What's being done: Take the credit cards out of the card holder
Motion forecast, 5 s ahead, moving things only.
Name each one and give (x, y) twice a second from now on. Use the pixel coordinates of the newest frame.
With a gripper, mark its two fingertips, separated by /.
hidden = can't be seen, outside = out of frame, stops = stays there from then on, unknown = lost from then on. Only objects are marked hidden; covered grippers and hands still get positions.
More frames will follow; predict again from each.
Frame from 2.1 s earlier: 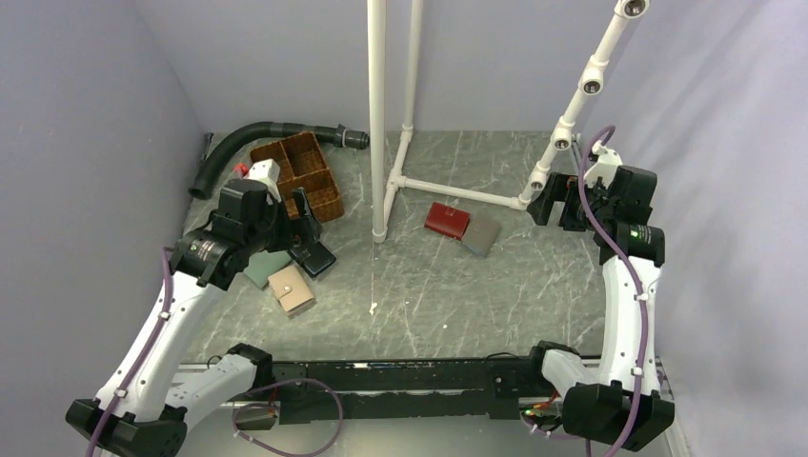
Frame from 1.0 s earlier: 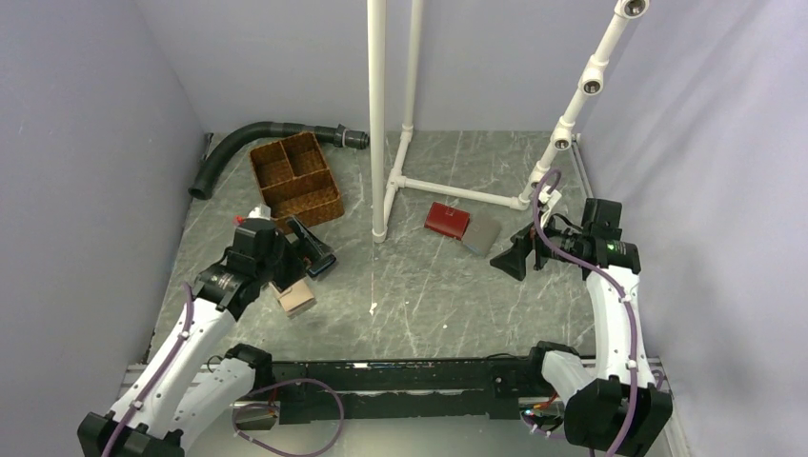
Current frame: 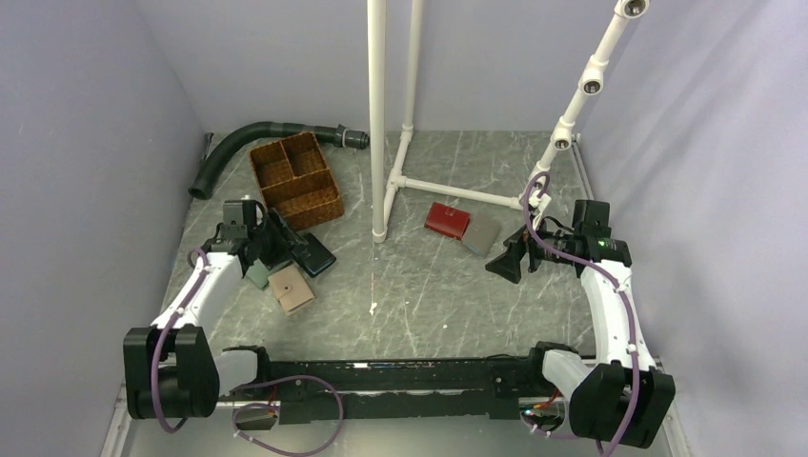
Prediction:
black card holder: (312, 255) (312, 255) (312, 255) (317, 259) (322, 264) (357, 267) (418, 265) (432, 275) (436, 281) (437, 285) (445, 283)
robot's left gripper: (290, 255)/(304, 242) (292, 253)/(300, 244) (295, 255)/(301, 248) (299, 244)/(299, 244) (314, 254)/(314, 254) (352, 257)/(352, 257) (417, 254)/(417, 254) (434, 267)/(434, 267) (437, 271)/(437, 271) (439, 274)/(439, 274) (401, 252)/(420, 276)
robot's right gripper: (486, 265)/(503, 243) (486, 265)/(503, 243) (486, 266)/(502, 245) (484, 267)/(500, 246) (476, 275)/(488, 251) (457, 279)/(461, 256) (449, 273)/(451, 250) (457, 282)/(454, 250) (448, 284)/(440, 254) (446, 278)/(445, 276) (461, 279)/(458, 272)

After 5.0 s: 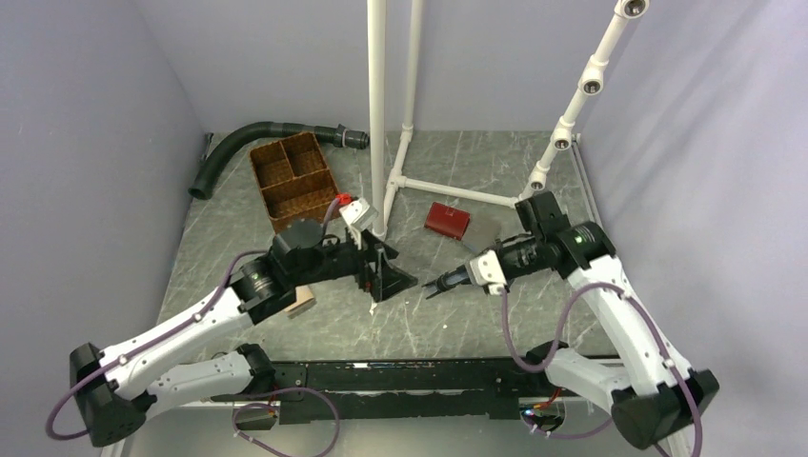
black card holder: (446, 283) (435, 286) (424, 280) (422, 276) (420, 272) (406, 276) (403, 274) (417, 271) (433, 268) (437, 267) (441, 262)
robot's left gripper: (399, 254)/(417, 278) (392, 256)/(410, 270) (398, 263)/(413, 253) (401, 273)/(411, 256) (405, 256)/(405, 256) (393, 263)/(394, 261) (397, 257)/(399, 258) (412, 255)/(414, 257) (428, 249)/(430, 251) (433, 250)/(435, 252) (404, 236)/(423, 236)
robot's right gripper: (461, 279)/(458, 272) (447, 286)/(445, 280) (437, 282)/(437, 277) (430, 273)/(429, 269) (429, 273)/(428, 268) (442, 306)/(433, 268) (449, 286)/(449, 255) (451, 284)/(453, 260) (448, 283)/(449, 261) (446, 280)/(446, 267) (448, 271)/(448, 268)

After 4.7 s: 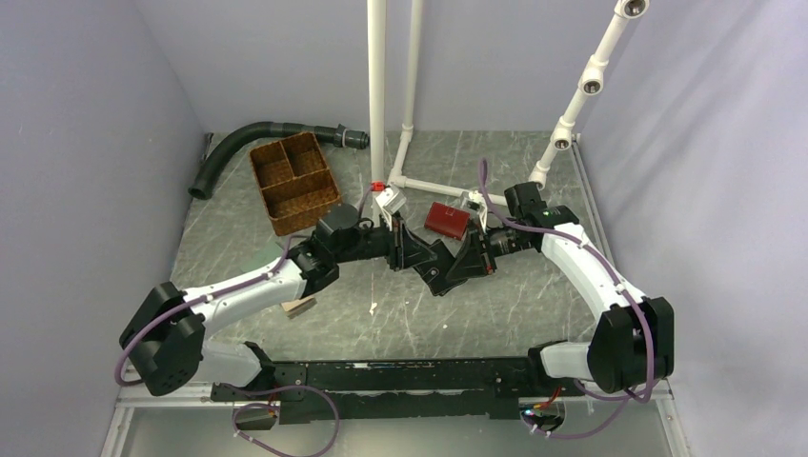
black card holder: (438, 268) (444, 257) (447, 250) (448, 250) (448, 251) (445, 254) (443, 259) (442, 264) (443, 267) (442, 266) (422, 276)
robot's left gripper: (434, 250)/(436, 252) (399, 241)/(415, 229) (425, 261)/(442, 245) (429, 257)/(440, 247) (437, 251)/(437, 251) (412, 267)/(412, 267) (384, 276)/(403, 273) (398, 264)/(414, 271) (411, 262)/(420, 268) (426, 267)/(426, 267) (410, 273)/(410, 273)
robot's right gripper: (446, 275)/(446, 273) (452, 265)/(455, 262) (451, 258)/(454, 256) (449, 258)/(452, 256) (451, 258)/(454, 256) (450, 260)/(453, 257) (451, 268)/(452, 265) (450, 272)/(450, 268) (451, 276)/(450, 272) (451, 276)/(451, 272) (453, 271)/(462, 252)

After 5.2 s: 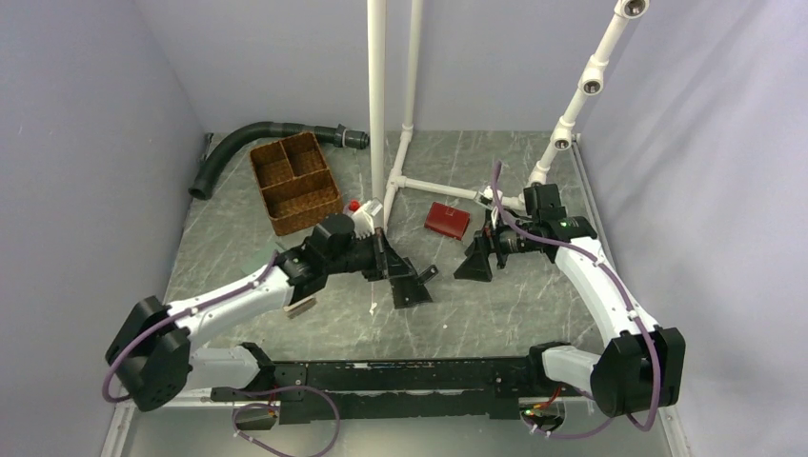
black card holder: (409, 284) (430, 284) (433, 282) (436, 275) (420, 302) (411, 307) stops
robot's left gripper: (414, 271)/(414, 271) (432, 273)/(432, 273) (417, 281)/(417, 281) (442, 256)/(442, 256) (394, 306)/(394, 306) (369, 320)/(374, 316) (347, 293)/(367, 276) (356, 304)/(369, 282) (370, 296)/(376, 285) (386, 281)/(387, 280) (396, 297)/(396, 297)
robot's right gripper: (455, 273)/(465, 253) (455, 274)/(466, 254) (455, 273)/(467, 253) (457, 268)/(471, 250) (458, 270)/(472, 252) (442, 289)/(449, 275) (436, 285)/(436, 285) (406, 309)/(406, 309) (398, 318)/(398, 317) (400, 324)/(400, 323) (402, 316)/(403, 315)

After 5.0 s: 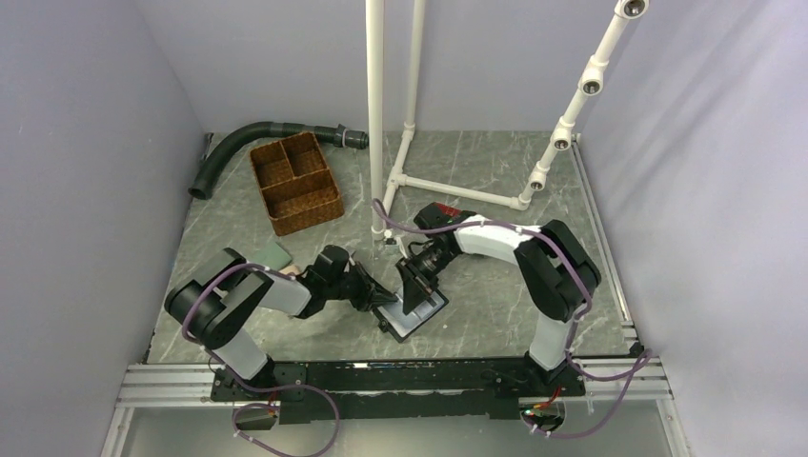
grey credit card with black stripe: hidden hidden hidden hidden hidden hidden (412, 294) (411, 300) (413, 305) (408, 307) (402, 310)
robot's right gripper: (404, 312)/(405, 310) (421, 293)/(427, 289) (421, 295)/(428, 291) (421, 295)/(427, 292) (421, 297)/(423, 296) (420, 303)/(421, 302) (423, 290)/(432, 284) (433, 287)/(436, 265) (426, 297)/(424, 275) (425, 300)/(424, 297) (429, 303)/(428, 301)

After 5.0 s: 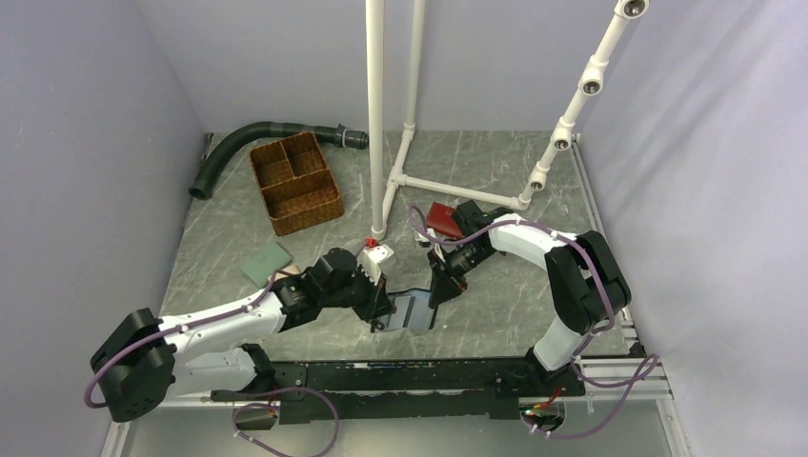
grey credit card with black stripe: (401, 311) (385, 303) (366, 287) (343, 246) (309, 183) (292, 164) (296, 190) (300, 212) hidden hidden (300, 212)
robot's left gripper: (395, 308)/(395, 308) (376, 301)/(376, 301) (357, 284)/(357, 284) (339, 255)/(339, 255) (301, 182)/(301, 182) (280, 159)/(280, 159) (293, 178)/(293, 178) (298, 194)/(298, 194) (348, 222)/(357, 217) (390, 270)/(400, 266) (406, 292)/(419, 290)
robot's right gripper: (430, 304)/(429, 301) (431, 301)/(431, 298) (430, 300)/(431, 298) (430, 299)/(431, 297) (430, 298)/(431, 297) (431, 298)/(432, 297) (434, 299)/(434, 297) (433, 299)/(434, 297) (433, 299)/(434, 297) (432, 298)/(434, 294) (432, 292)/(439, 282)

